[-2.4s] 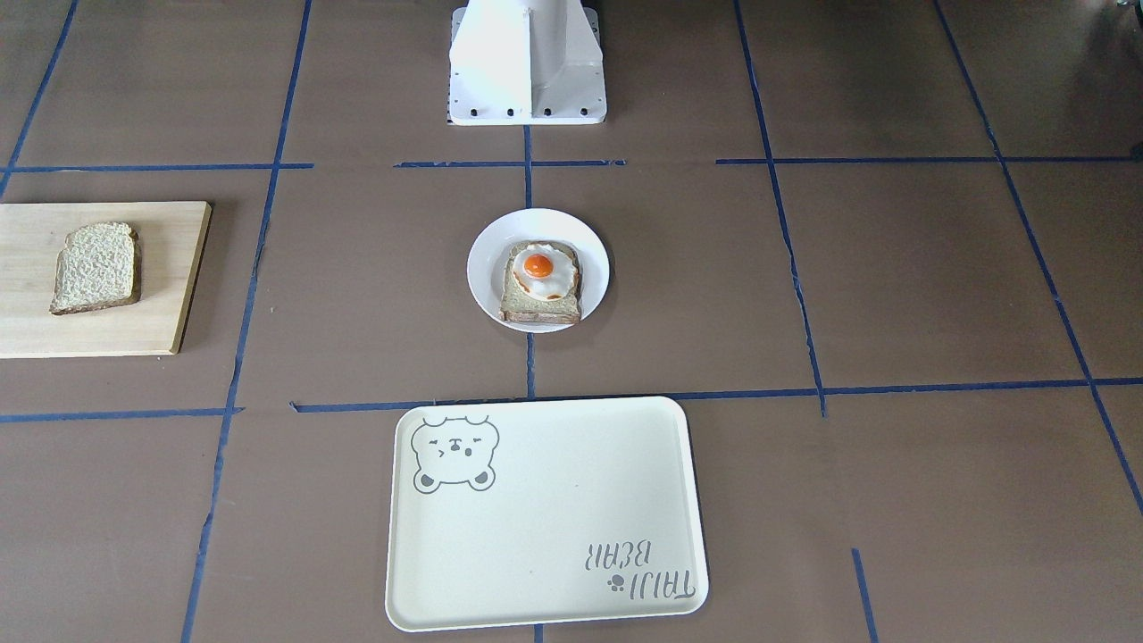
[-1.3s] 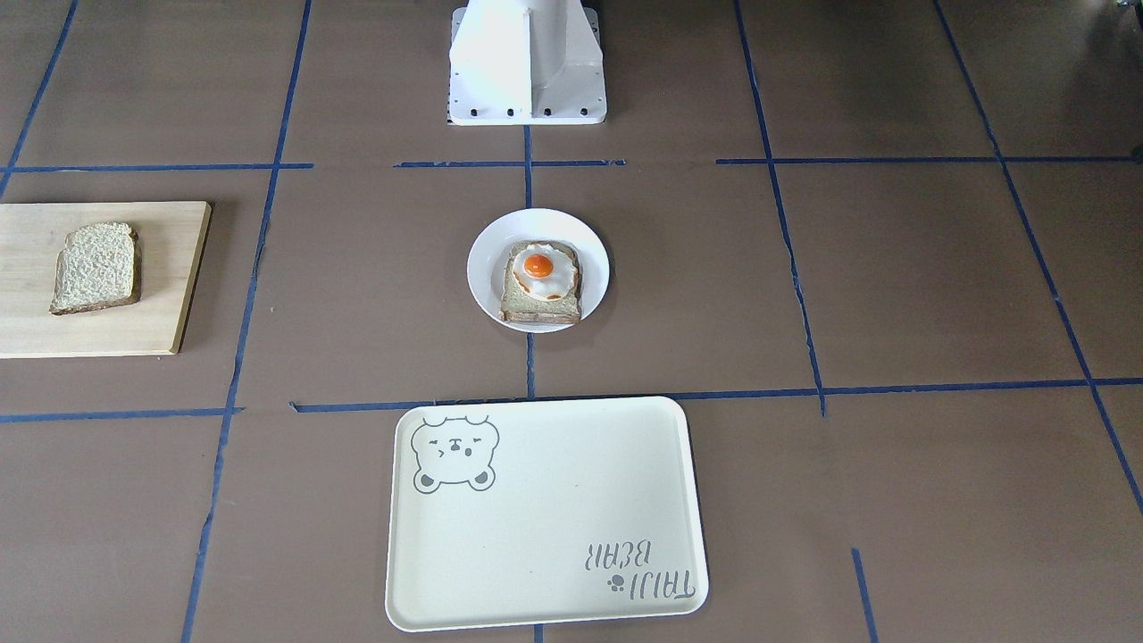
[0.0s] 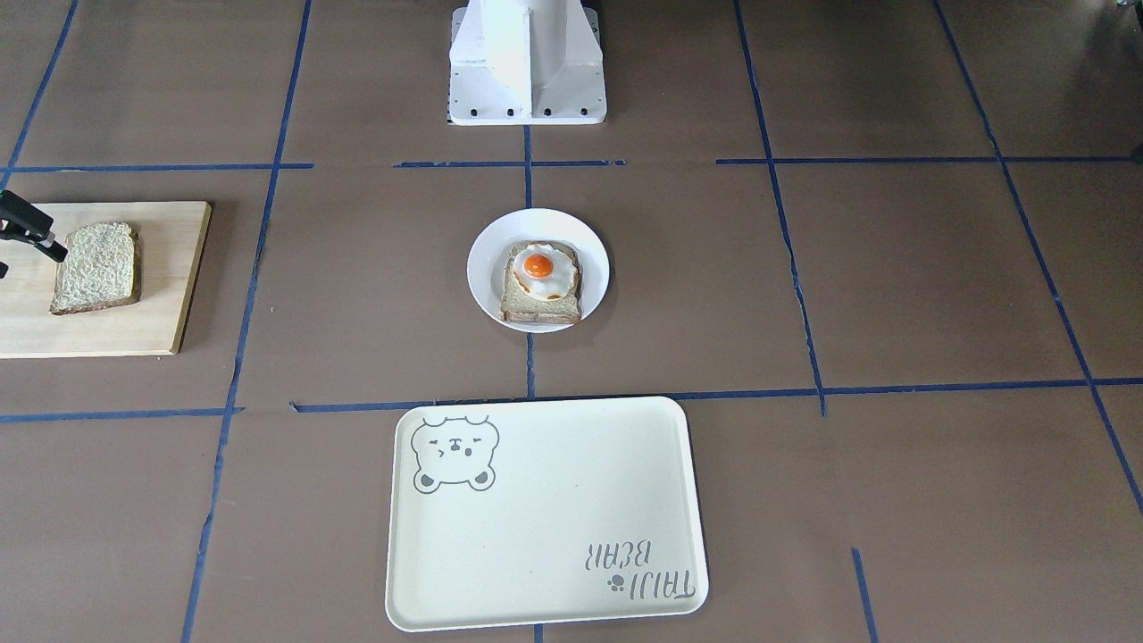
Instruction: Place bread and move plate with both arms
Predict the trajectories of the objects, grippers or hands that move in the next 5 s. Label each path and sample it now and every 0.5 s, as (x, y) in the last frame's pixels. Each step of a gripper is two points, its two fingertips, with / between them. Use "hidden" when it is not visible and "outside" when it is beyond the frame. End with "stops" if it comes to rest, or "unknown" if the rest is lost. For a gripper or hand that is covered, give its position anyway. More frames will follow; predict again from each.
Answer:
plain bread slice: (96, 268) (96, 268) (96, 268) (97, 268) (102, 266) (107, 264) (120, 255) (125, 251) (191, 259) (331, 277) (471, 295)
robot's right gripper: (53, 258)/outside (85, 249)/(36, 263) (94, 246)/(50, 259) (98, 247)/(57, 259) (85, 252)/(78, 254) (80, 251)/(79, 251) (85, 239)/(84, 240) (80, 220)/(79, 220) (135, 241)/(134, 241) (282, 276)/(281, 277) (439, 264)/(437, 264)

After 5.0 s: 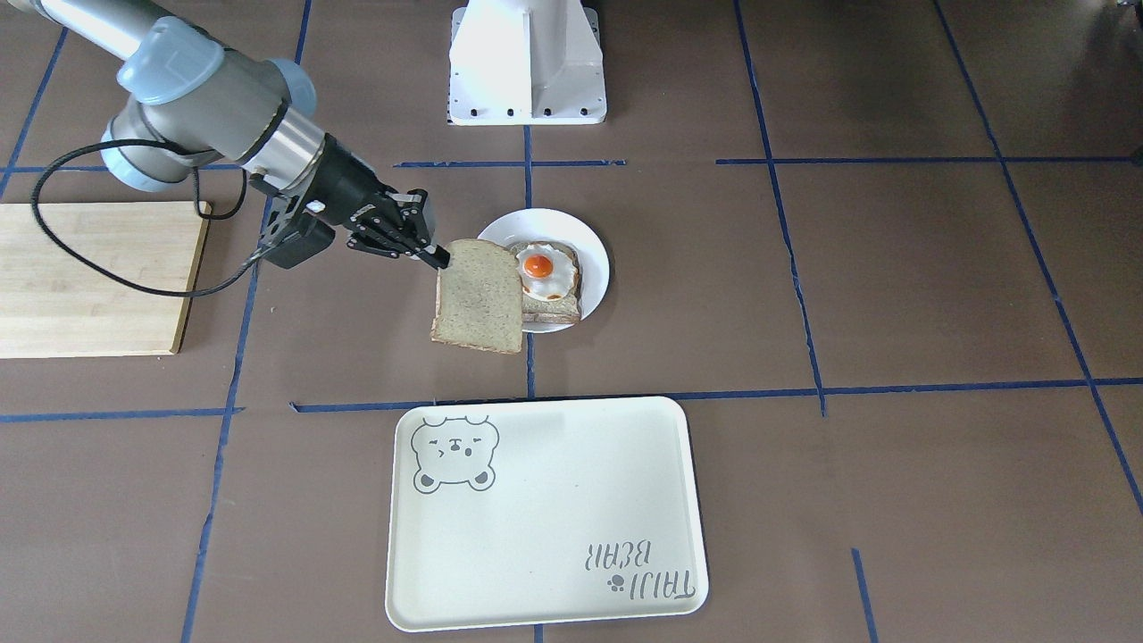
plain bread slice: (479, 296) (505, 280) (531, 264) (544, 256) stops
robot's left gripper: outside/(1132, 161) outside/(1133, 162) outside/(1133, 162) outside/(1133, 162) outside/(1133, 162) outside/(1138, 169) outside outside outside/(1075, 226) (957, 245)/(908, 229) (782, 250)/(741, 239)
robot's right gripper: (445, 263)/(443, 263) (516, 240)/(515, 241) (529, 230)/(528, 231) (521, 235)/(520, 236) (514, 243)/(510, 245) (501, 260)/(452, 264) (344, 301)/(273, 306) (65, 310)/outside outside outside outside

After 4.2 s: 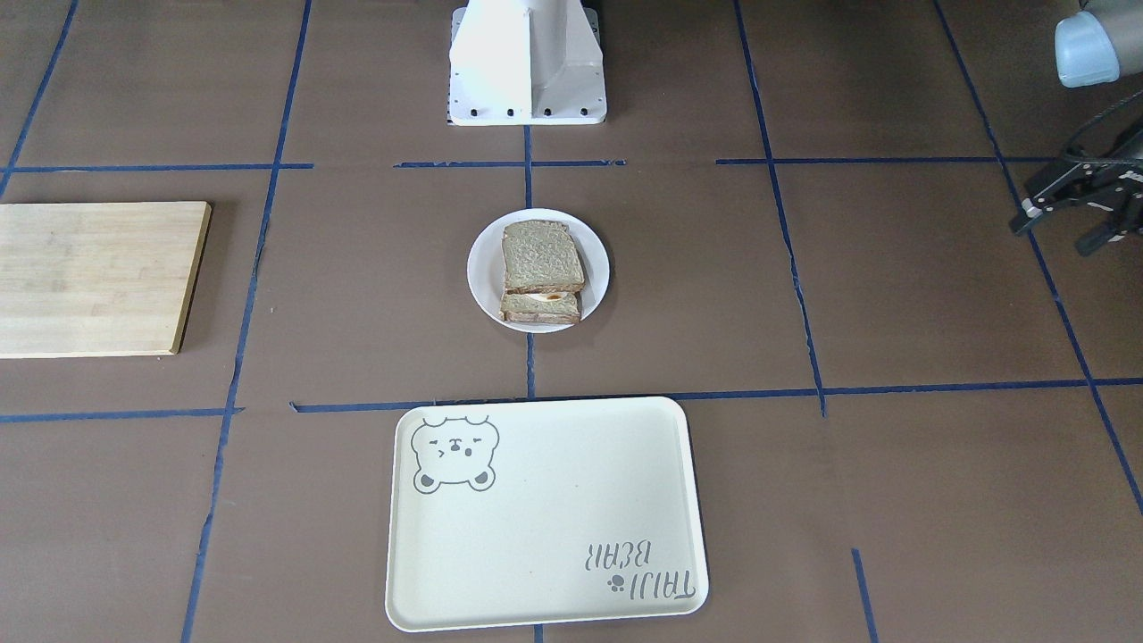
bread slice with fried egg: (541, 284) (541, 284) (541, 284) (541, 284) (540, 285) (540, 285) (539, 286) (539, 286) (539, 286) (537, 287) (542, 309)
robot's left gripper: (1082, 250)/(1020, 231) (887, 246)/(842, 232) (736, 247)/(699, 235) (650, 251)/(618, 233) (611, 241)/(579, 224) (593, 246)/(571, 236) (595, 251)/(578, 243) (595, 257)/(582, 251) (595, 260)/(585, 256) stops

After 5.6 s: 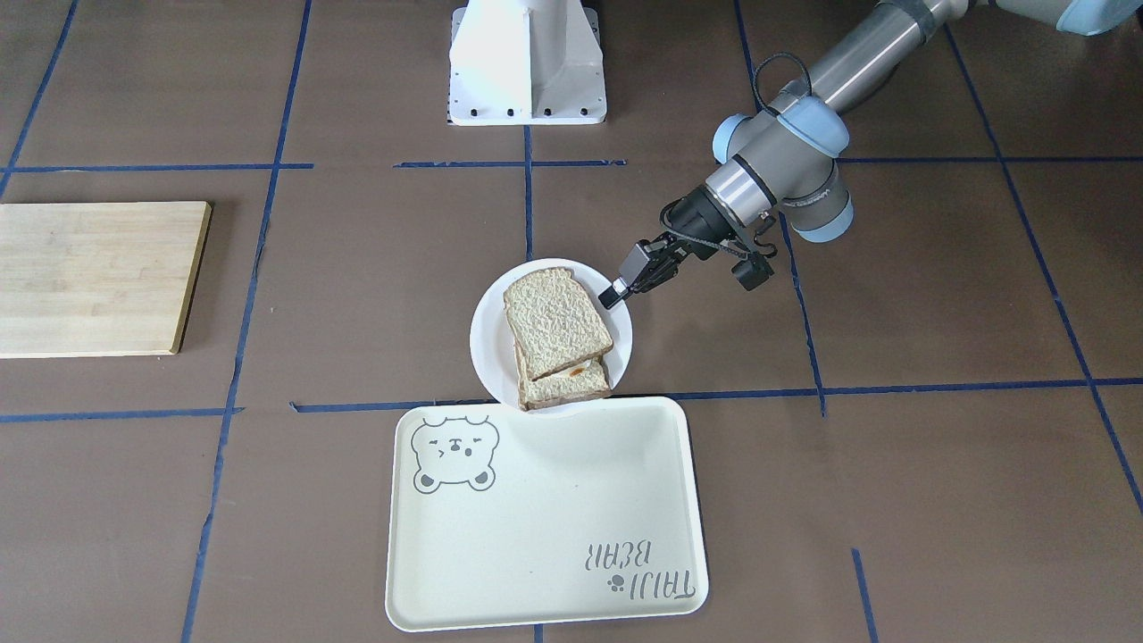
plain bread slice: (555, 321) (538, 442) (527, 509) (529, 522) (541, 515) (552, 508) stops
white round plate: (550, 334) (537, 454) (529, 521) (531, 535) (541, 528) (550, 522) stops
bread slice with fried egg: (557, 359) (548, 484) (542, 553) (544, 566) (552, 559) (561, 552) stops
robot's left gripper: (605, 303)/(604, 303) (592, 404)/(590, 405) (573, 476)/(572, 477) (581, 479)/(580, 480) (601, 467)/(596, 470) (659, 446)/(634, 458) (789, 429)/(756, 442) (947, 398)/(900, 395) (1110, 367)/(1042, 353) outside outside

